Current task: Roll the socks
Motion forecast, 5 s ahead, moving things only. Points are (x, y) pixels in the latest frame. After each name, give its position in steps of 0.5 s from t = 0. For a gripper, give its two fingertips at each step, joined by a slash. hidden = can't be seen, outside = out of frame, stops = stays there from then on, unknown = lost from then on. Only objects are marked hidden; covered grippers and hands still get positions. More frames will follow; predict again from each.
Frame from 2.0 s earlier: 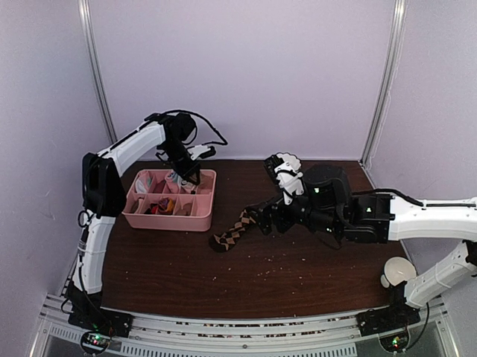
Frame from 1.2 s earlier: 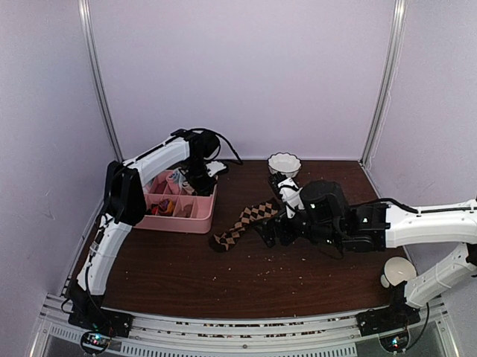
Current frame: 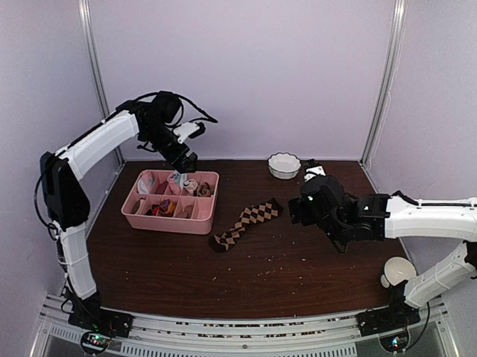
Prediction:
brown argyle sock: (245, 223) (245, 223) (245, 223) (244, 222) (271, 197) (298, 171) (271, 232) (256, 256) (256, 255) (254, 253) (252, 251)
robot's left gripper: (177, 154)/(194, 170) (157, 168)/(171, 182) (157, 195)/(165, 212) (157, 203)/(164, 219) (155, 204)/(163, 220) (155, 199)/(162, 215) (154, 199)/(162, 216) (162, 202)/(166, 220) (183, 215)/(181, 236) (180, 221)/(178, 244) (179, 214)/(178, 238)
robot's right gripper: (293, 200)/(326, 192) (287, 198)/(315, 193) (270, 198)/(286, 199) (272, 205)/(277, 206) (274, 200)/(274, 200) (297, 137)/(297, 137) (256, 236)/(256, 236) (239, 268)/(252, 251) (262, 231)/(272, 227) (251, 227)/(259, 225) (244, 214)/(260, 210)

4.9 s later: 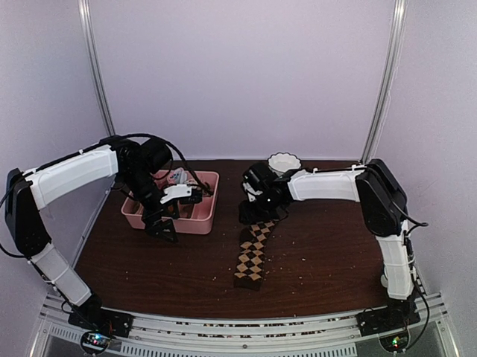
brown argyle sock: (253, 251) (251, 251) (248, 248) (244, 243) stops
robot's left gripper: (178, 218)/(176, 242) (167, 188)/(175, 214) (135, 179)/(148, 204) (174, 215)/(174, 244) (215, 244)/(209, 263) (222, 259)/(218, 276) (204, 226)/(207, 254) (171, 197)/(183, 214) (207, 231)/(205, 257) (221, 265)/(215, 281) (228, 267)/(223, 279)
robot's right gripper: (241, 220)/(254, 217) (258, 234)/(267, 230) (249, 253)/(257, 249) (254, 254)/(278, 237) (266, 271)/(287, 255) (249, 284)/(256, 270) (241, 289)/(244, 278) (238, 282)/(239, 279) (240, 275)/(240, 275) (240, 273)/(240, 273) (239, 270)/(239, 270)

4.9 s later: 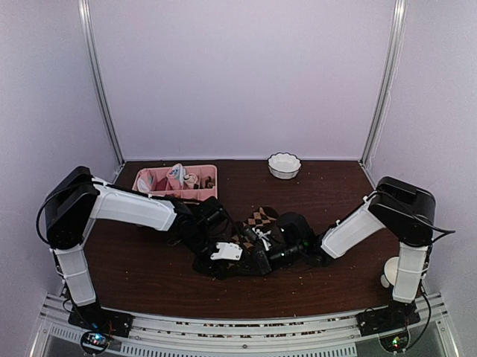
robot's left gripper: (227, 267)/(223, 279) (228, 272)/(226, 278) (228, 274)/(228, 274) (227, 271)/(227, 271) (227, 269)/(227, 269) (223, 272)/(223, 272) (223, 271)/(223, 271) (222, 271)/(222, 271) (221, 270)/(219, 274) (211, 260)/(207, 268) (222, 263)/(219, 273)
robot's right gripper: (239, 270)/(239, 270) (240, 270)/(240, 270) (244, 272)/(247, 271) (263, 262)/(282, 247) (262, 283)/(279, 259) (246, 282)/(252, 262) (241, 284)/(242, 268) (237, 281)/(237, 273) (234, 276)/(234, 276) (239, 280)/(239, 280) (239, 273)/(239, 273)

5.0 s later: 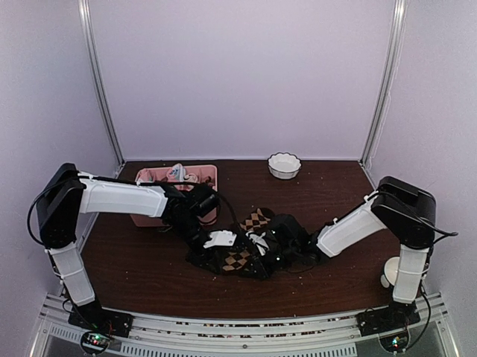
robot's left gripper: (223, 264)/(220, 273) (228, 268)/(226, 275) (228, 270)/(226, 276) (230, 271)/(230, 272) (233, 272)/(232, 273) (234, 274)/(234, 274) (228, 271)/(228, 271) stops
robot's right gripper: (239, 274)/(239, 274) (236, 274)/(236, 274) (236, 275)/(236, 275) (237, 276)/(237, 276) (238, 276)/(241, 275) (254, 278)/(270, 266) (283, 260)/(304, 247) (237, 280)/(240, 263) (237, 290)/(236, 282) (232, 281)/(231, 274) (232, 275)/(232, 271)

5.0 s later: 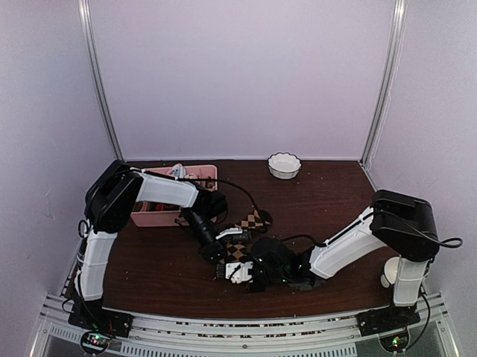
robot's left gripper: (227, 270)/(226, 272) (218, 253)/(214, 270) (220, 259)/(211, 281) (226, 261)/(220, 278) (224, 269)/(219, 282) (224, 266)/(221, 277) (224, 269)/(224, 269) stops
robot's right gripper: (232, 274)/(232, 270) (232, 272)/(232, 271) (231, 271)/(231, 271) (231, 273)/(231, 273) (230, 272)/(230, 272) (230, 271)/(230, 271) (230, 271)/(233, 270) (258, 261)/(267, 256) (279, 244)/(299, 240) (238, 288)/(245, 264) (230, 276)/(232, 265)

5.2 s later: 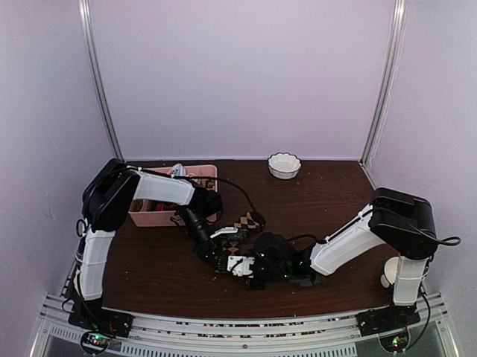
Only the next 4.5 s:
brown argyle sock: (236, 239) (235, 242) (238, 253) (240, 252) (242, 248) (242, 247) (244, 246) (244, 245) (243, 245) (241, 247)
robot's left gripper: (221, 270)/(221, 270) (219, 258)/(214, 274) (200, 207)/(206, 229) (189, 203)/(197, 224) (210, 226)/(209, 247) (226, 273)/(222, 284) (229, 279)/(228, 281) (232, 280)/(232, 280) (229, 278)/(229, 278) (220, 280)/(220, 280)
robot's right gripper: (230, 274)/(231, 269) (230, 277)/(230, 276) (234, 290)/(234, 290) (237, 286)/(237, 286) (239, 282)/(239, 282) (239, 281)/(239, 281) (238, 280)/(240, 280) (249, 279)/(253, 274) (262, 279)/(275, 264) (272, 268)/(289, 253)

